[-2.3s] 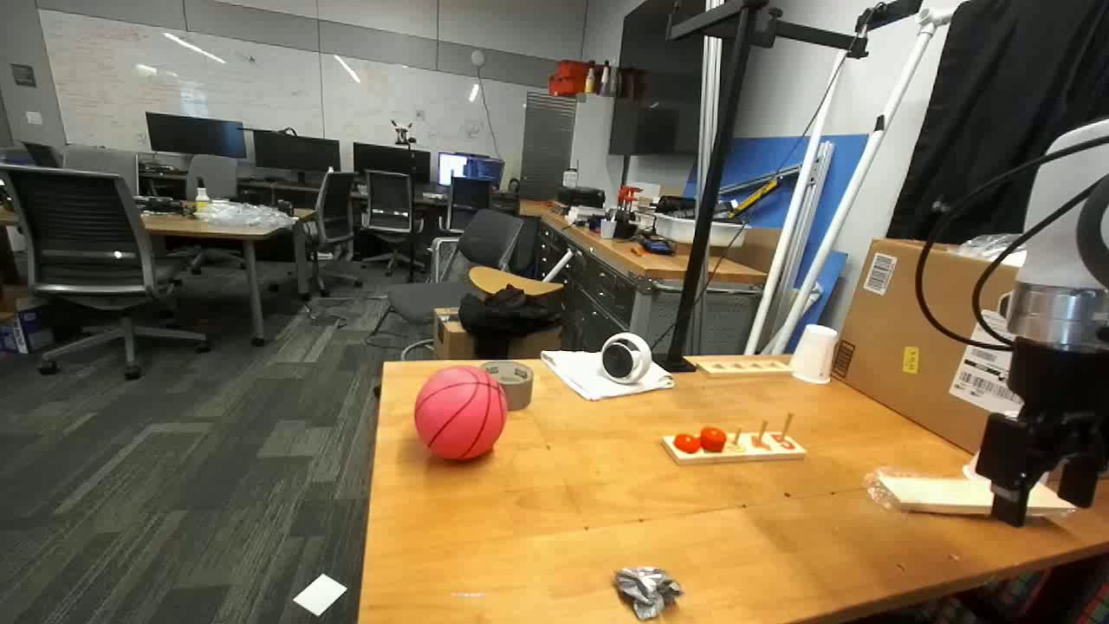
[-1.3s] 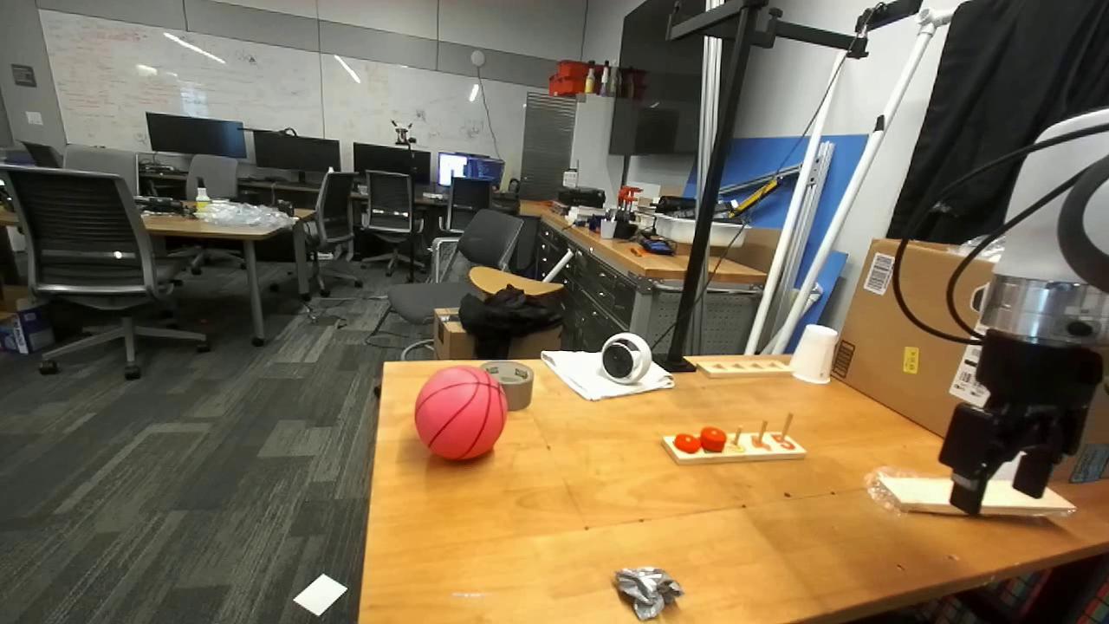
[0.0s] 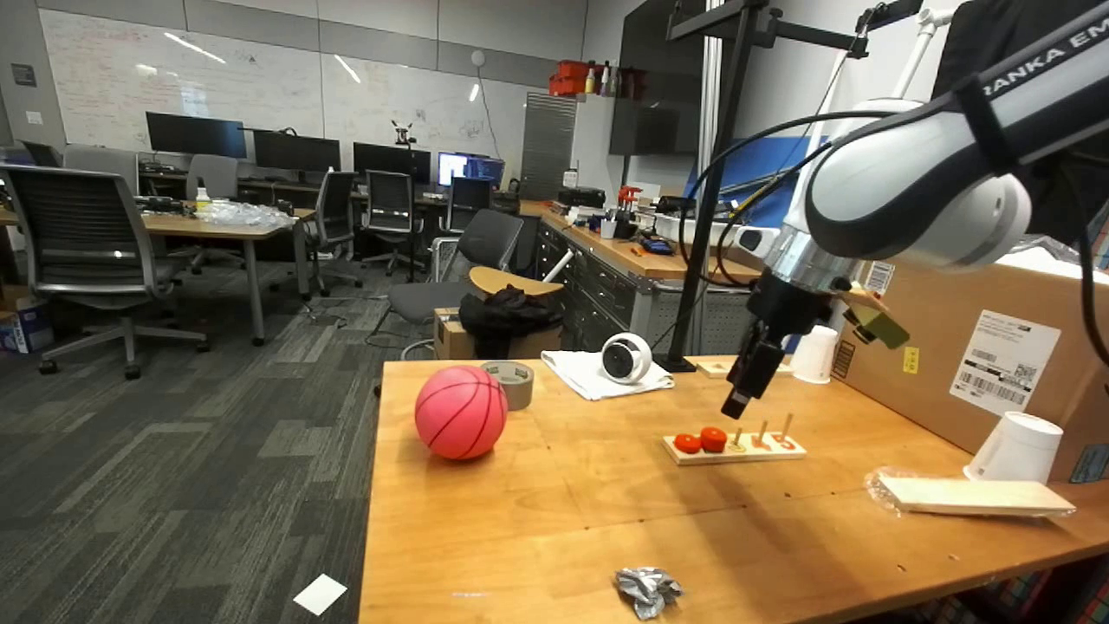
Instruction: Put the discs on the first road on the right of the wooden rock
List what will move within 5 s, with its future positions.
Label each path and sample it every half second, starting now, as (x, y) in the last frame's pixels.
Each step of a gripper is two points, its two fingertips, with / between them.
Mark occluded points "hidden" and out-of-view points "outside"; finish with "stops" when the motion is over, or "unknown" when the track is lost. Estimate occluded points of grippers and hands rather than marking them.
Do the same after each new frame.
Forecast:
orange disc: (686, 444) (686, 444) (686, 444) (686, 444) (686, 444) (686, 444) (686, 444) (687, 445) (690, 429) (725, 390) (766, 382)
gripper: (734, 384)/(731, 415) (687, 391)/(705, 427) (689, 396)/(727, 427) (681, 403)/(728, 431) (672, 409)/(720, 438) (671, 421)/(718, 450) (675, 433)/(709, 454) (679, 441)/(700, 454) (680, 432)/(700, 445) (711, 381)/(729, 395) (771, 373)/(788, 387)

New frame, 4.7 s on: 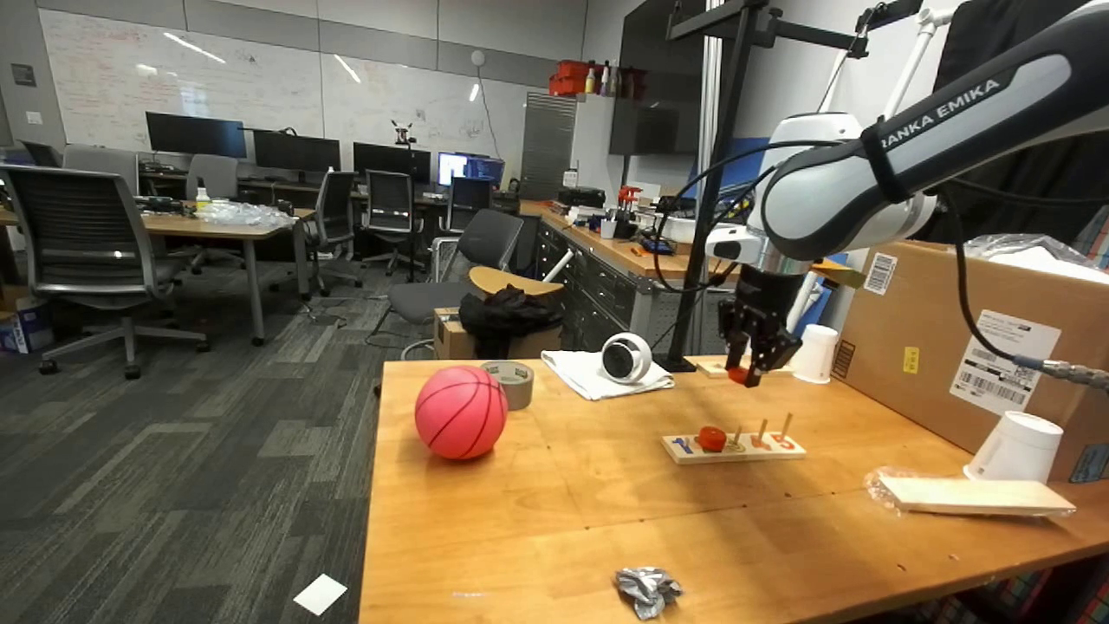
orange disc: (740, 374) (779, 386) (793, 401) (791, 408) (786, 410) (783, 429) stops
gripper: (733, 371)/(751, 385) (781, 379)/(798, 393) (789, 398)/(806, 412) (787, 408)/(804, 422) (781, 404)/(797, 418) (781, 411)/(798, 425) (744, 371)/(776, 403) (719, 403)/(756, 438) (711, 410)/(746, 445) (695, 412)/(726, 445) (700, 407)/(730, 438)

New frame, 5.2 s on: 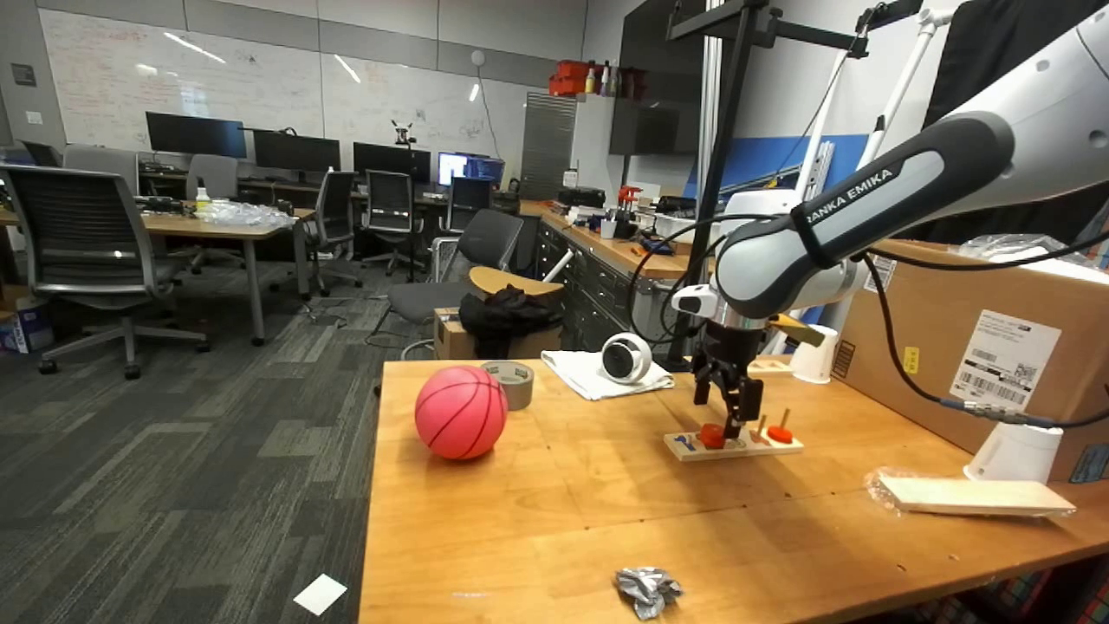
stack of two orange discs: (712, 437) (712, 437) (712, 437) (714, 439) (716, 436) (729, 413) (764, 389) (789, 385) (789, 393) stops
gripper: (701, 405)/(731, 436) (701, 405)/(730, 436) (708, 413)/(738, 445) (712, 430)/(731, 450) (711, 435)/(724, 450) (719, 409)/(732, 424) (763, 378)/(776, 393) (790, 381)/(803, 395) (789, 394)/(802, 409) stops

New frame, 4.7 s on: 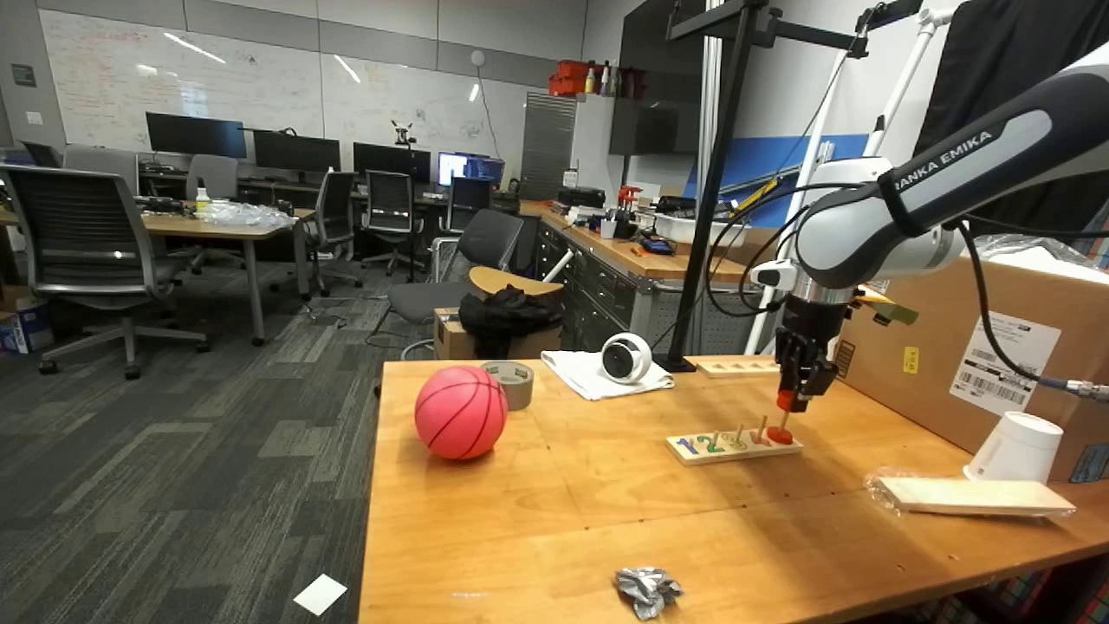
stack of two orange discs: (790, 400) (790, 400) (792, 401) (795, 404) (795, 406) (793, 407) (791, 405) (789, 403) (788, 412) (787, 429) (787, 430)
gripper: (786, 396)/(798, 410) (786, 395)/(798, 409) (787, 396)/(799, 410) (793, 400)/(805, 414) (793, 402)/(805, 416) (789, 402)/(802, 416) (787, 401)/(799, 415) (785, 398)/(796, 412) (785, 406)/(797, 420) (785, 415)/(800, 432) (773, 336)/(794, 366)

